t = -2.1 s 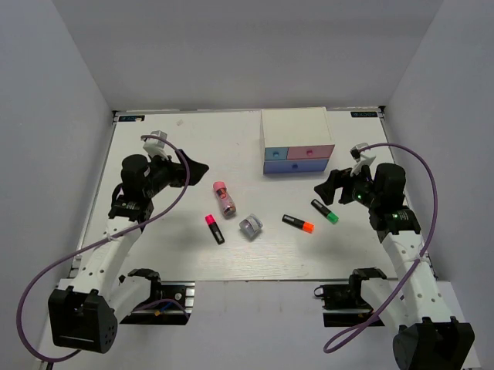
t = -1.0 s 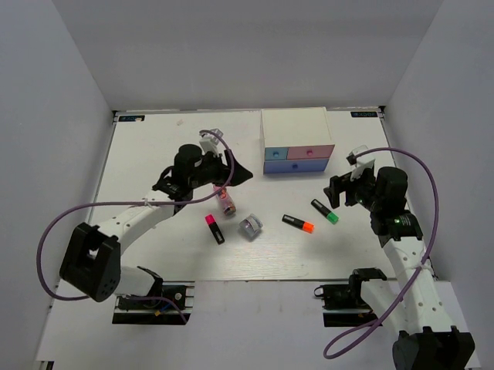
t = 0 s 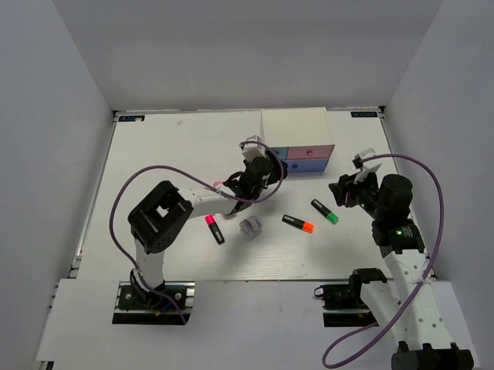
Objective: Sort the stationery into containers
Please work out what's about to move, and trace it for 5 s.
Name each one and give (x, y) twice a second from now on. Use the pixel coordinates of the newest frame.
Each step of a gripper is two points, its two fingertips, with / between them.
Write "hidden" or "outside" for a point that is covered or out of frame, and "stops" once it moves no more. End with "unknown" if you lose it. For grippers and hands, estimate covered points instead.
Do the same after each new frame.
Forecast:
light blue drawer: (276, 151) (276, 151) (276, 151) (276, 151) (276, 151) (276, 151) (276, 153) (275, 160) (274, 165) stops
robot's left gripper: (271, 168)/(285, 164) (273, 161)/(285, 157) (271, 161)/(281, 157) (272, 159)/(281, 156) (271, 158)/(280, 155) (274, 157)/(278, 155) (275, 162)/(280, 160) (273, 173)/(278, 172) (269, 182)/(282, 179) (261, 180)/(282, 176) (201, 179)/(224, 184)
robot's right gripper: (330, 184)/(342, 178) (330, 184)/(343, 178) (330, 184)/(343, 178) (330, 184)/(343, 178) (330, 184)/(343, 178) (330, 184)/(343, 178) (330, 183)/(343, 177) (330, 183)/(343, 177) (328, 184)/(341, 177) (312, 201)/(330, 181) (294, 219)/(299, 202)

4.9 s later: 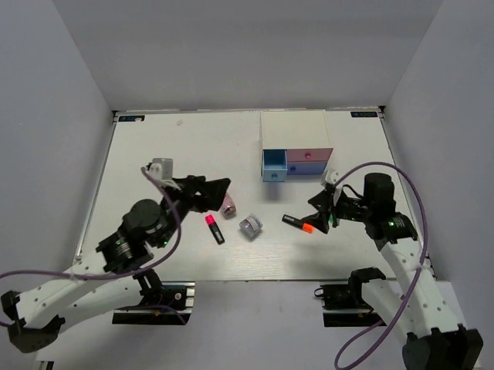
small clear round jar: (251, 226) (251, 226) (251, 226) (250, 225) (249, 224) hidden hidden hidden hidden (274, 162) (274, 163)
robot's left gripper: (207, 177)/(230, 180) (196, 188)/(223, 196) (183, 186)/(211, 192) (187, 187)/(214, 194) (187, 187)/(214, 194) (185, 186)/(212, 193) (185, 186)/(212, 193) (186, 186)/(213, 193) (186, 186)/(213, 193) (186, 186)/(213, 194) (205, 191)/(206, 192)
robot's right gripper: (301, 218)/(307, 201) (264, 233)/(270, 210) (248, 232)/(256, 214) (241, 227)/(252, 208) (246, 232)/(252, 220) (244, 211)/(250, 196) (266, 170)/(274, 155) (269, 154)/(274, 138) (271, 160)/(274, 145) (273, 166)/(276, 144) (276, 166)/(276, 166)

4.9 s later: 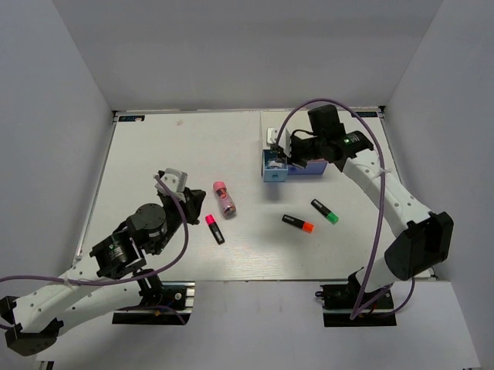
light blue drawer: (275, 165) (274, 164) (273, 159) (273, 153) (273, 152) (273, 152) (273, 152) (273, 152) (273, 152) (273, 153) (272, 157)
robot's left gripper: (203, 191)/(205, 191) (199, 190)/(220, 197) stops
robot's right gripper: (275, 161)/(275, 161) (277, 178)/(277, 178) (277, 170)/(277, 170) (279, 159)/(279, 159) (279, 154)/(279, 154) (277, 171)/(292, 151) (296, 170)/(300, 169) (300, 169)/(310, 168) (302, 158)/(312, 158) (305, 157)/(309, 157) (304, 165)/(308, 165)

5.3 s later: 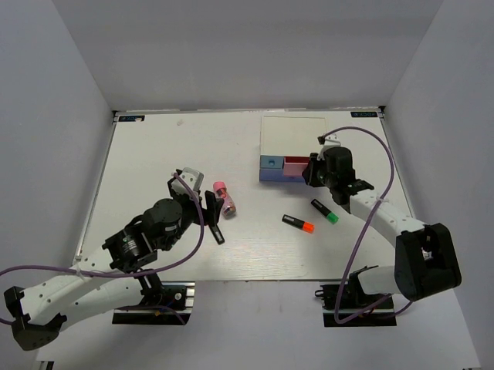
pink-capped clear tube: (225, 199) (225, 199) (225, 199) hidden (225, 199) (225, 199) (225, 199) (225, 193) (241, 179) (273, 163) (296, 159)
pink drawer: (306, 164) (306, 170) (307, 173) stops
robot's left gripper: (201, 191)/(223, 199) (203, 192)/(226, 201) (209, 196)/(232, 205) (214, 203)/(238, 210) (217, 200)/(241, 198) (215, 203)/(238, 199) (216, 205)/(235, 201) (219, 203)/(233, 201) (225, 174)/(240, 179) (263, 167)/(270, 180) (293, 156)/(298, 170)
robot's right gripper: (303, 173)/(308, 173) (304, 183)/(308, 182) (299, 197)/(311, 195) (299, 204)/(304, 201) (303, 205)/(305, 203) (306, 204)/(311, 200) (308, 204)/(313, 199) (306, 206)/(319, 195) (309, 204)/(322, 193) (324, 192)/(324, 192) (329, 188)/(329, 188)

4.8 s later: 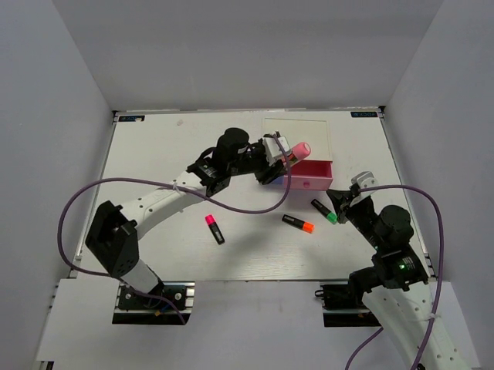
pink-capped clear tube: (289, 160) (306, 157) (312, 158) (310, 162) (309, 165) (307, 171) (306, 173) (306, 173) (306, 173) hidden hidden
pink drawer: (307, 174) (307, 174) (307, 174) (307, 174) (307, 174) (307, 174) (307, 174) (307, 174) (307, 173) (307, 167) (307, 162)
robot's left gripper: (281, 157)/(287, 172) (303, 155)/(308, 170) (304, 156)/(309, 170) (303, 152)/(310, 169) (304, 148)/(312, 166) (302, 144)/(309, 157) (273, 145)/(295, 162) (205, 190)/(231, 196) (195, 187)/(222, 192) stops
robot's right gripper: (327, 190)/(327, 190) (330, 188)/(330, 188) (330, 188)/(330, 188) (330, 189)/(330, 189) (331, 188)/(331, 188) (332, 187)/(332, 187) (320, 193)/(320, 193) (301, 193)/(301, 193) (301, 183)/(301, 183) (302, 172)/(302, 172) (301, 164)/(301, 164)

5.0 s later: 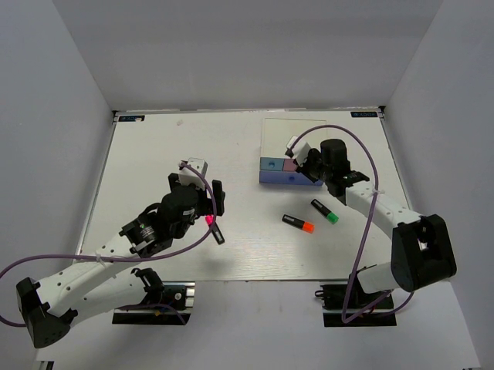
robot's left gripper: (196, 188)/(223, 193) (197, 188)/(224, 194) (198, 188)/(225, 194) (204, 190)/(229, 197) (253, 209)/(261, 213) (276, 202)/(287, 199) (282, 192)/(291, 187) (283, 189)/(291, 183) (287, 182)/(296, 176) stops
robot's right gripper: (301, 164)/(301, 164) (301, 163)/(301, 163) (289, 197)/(302, 178) (290, 197)/(299, 189) (305, 165)/(306, 164) (326, 159)/(335, 157) (333, 156)/(343, 153) (334, 156)/(344, 153) stops

